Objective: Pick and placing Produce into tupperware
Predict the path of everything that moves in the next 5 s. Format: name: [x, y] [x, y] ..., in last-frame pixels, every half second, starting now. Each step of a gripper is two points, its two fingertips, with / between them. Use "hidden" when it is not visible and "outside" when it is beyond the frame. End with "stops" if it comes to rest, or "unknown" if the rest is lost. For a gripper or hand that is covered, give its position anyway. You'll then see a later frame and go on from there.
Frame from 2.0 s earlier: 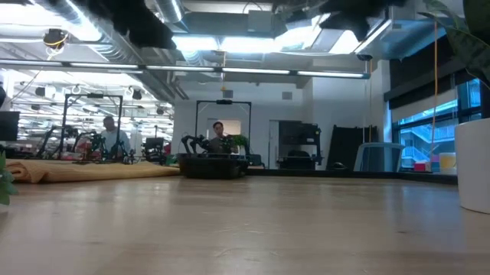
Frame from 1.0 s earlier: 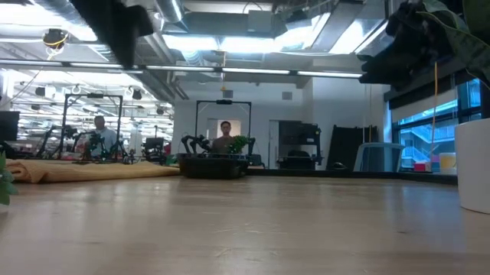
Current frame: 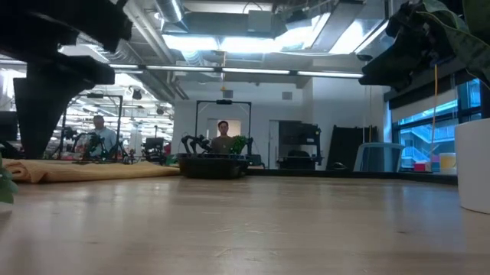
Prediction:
red strawberry with green leaves: [0, 183] [2, 184] [5, 185] [7, 185] [13, 180] [53, 149] [161, 99] [214, 106] [215, 142] [214, 152] [214, 154]
robot's left gripper: [33, 154]/outside [30, 172]/outside [26, 173]/outside [2, 197]/outside [0, 199]/outside [38, 179]/[11, 180] [170, 109]/[177, 104] [215, 116]/[224, 113] [213, 147]/[221, 146] [210, 159]/[219, 158] [211, 159]/[219, 158]

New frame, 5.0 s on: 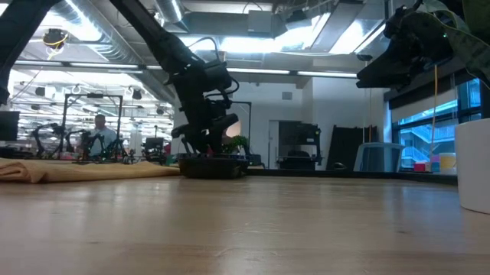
robot's left gripper: [211, 159]/[219, 158] [217, 157]/[227, 155] [221, 129]/[234, 124] [198, 20]/[201, 0] [110, 19]/outside [3, 62]/[28, 40] outside outside outside outside outside
robot's right gripper: [357, 78]/[355, 86] [357, 78]/[355, 86] [357, 78]/[355, 86] [357, 78]/[355, 86] [357, 78]/[355, 86] [355, 81]/[354, 88] [352, 90]/[351, 96] stops

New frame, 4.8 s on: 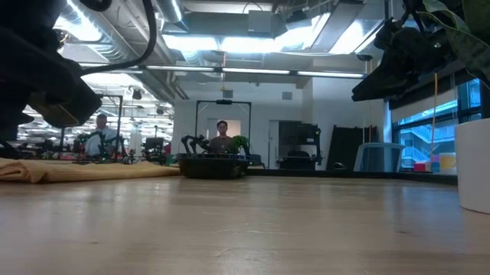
small dark green produce: hidden hidden [95, 125] [179, 67] [214, 67] [222, 109] [221, 146] [220, 153] hidden hidden hidden
robot's left gripper: outside outside [140, 121]/[150, 110] [231, 65]/[237, 53] [228, 67]/[233, 61] [223, 115]/[229, 112] [219, 151]/[226, 151] [221, 155]/[227, 155] [219, 155]/[229, 155] [220, 98]/[232, 95] [176, 17]/outside
robot's right gripper: [352, 93]/[351, 99] [352, 93]/[351, 99] [352, 93]/[350, 98] [349, 89]/[348, 94] [346, 83]/[345, 89] [344, 83]/[345, 89] stops

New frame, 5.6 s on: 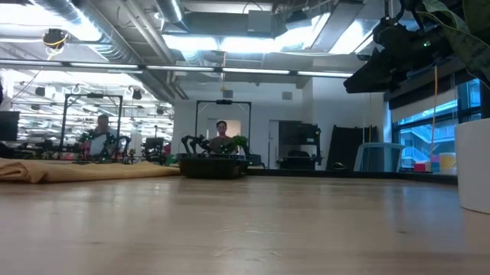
small dark produce: hidden hidden hidden hidden hidden hidden hidden hidden [163, 52] [228, 47] [221, 78]
robot's left gripper: [76, 7]/outside outside outside outside outside outside outside outside [231, 17]/[233, 7] [236, 47]/[238, 42] [225, 84]/[228, 82]

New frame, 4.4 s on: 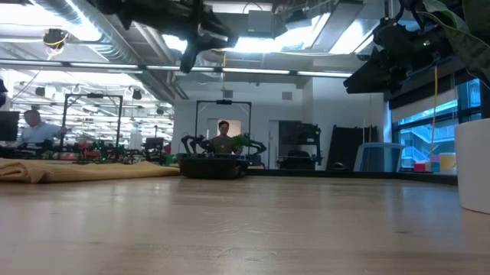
small dark produce: [229, 40] [223, 72] [222, 120] [222, 152] hidden hidden hidden hidden hidden hidden hidden
robot's left gripper: [237, 46]/[238, 40] [223, 74]/[227, 72] [226, 134]/[230, 133] [224, 157]/[229, 157] [226, 157]/[230, 156] [224, 148]/[234, 146] [222, 39]/[228, 31] [172, 38]/[174, 26] [145, 52]/[143, 39] [139, 66]/[136, 54] [139, 84]/[137, 75]
robot's right gripper: [343, 86]/[345, 92] [342, 85]/[345, 92] [342, 85]/[345, 92] [342, 86]/[346, 92] [342, 86]/[346, 92] [342, 85]/[346, 92] [344, 67]/[349, 74] [363, 62]/[367, 69] [388, 44]/[392, 52] [394, 46]/[399, 53] [393, 50]/[399, 58]

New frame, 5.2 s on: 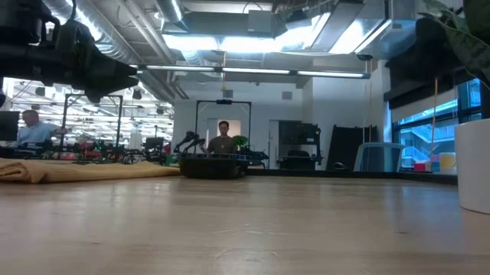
robot's right gripper: [384, 65]/[390, 73] [376, 72]/[382, 80] [374, 74]/[378, 80] stops

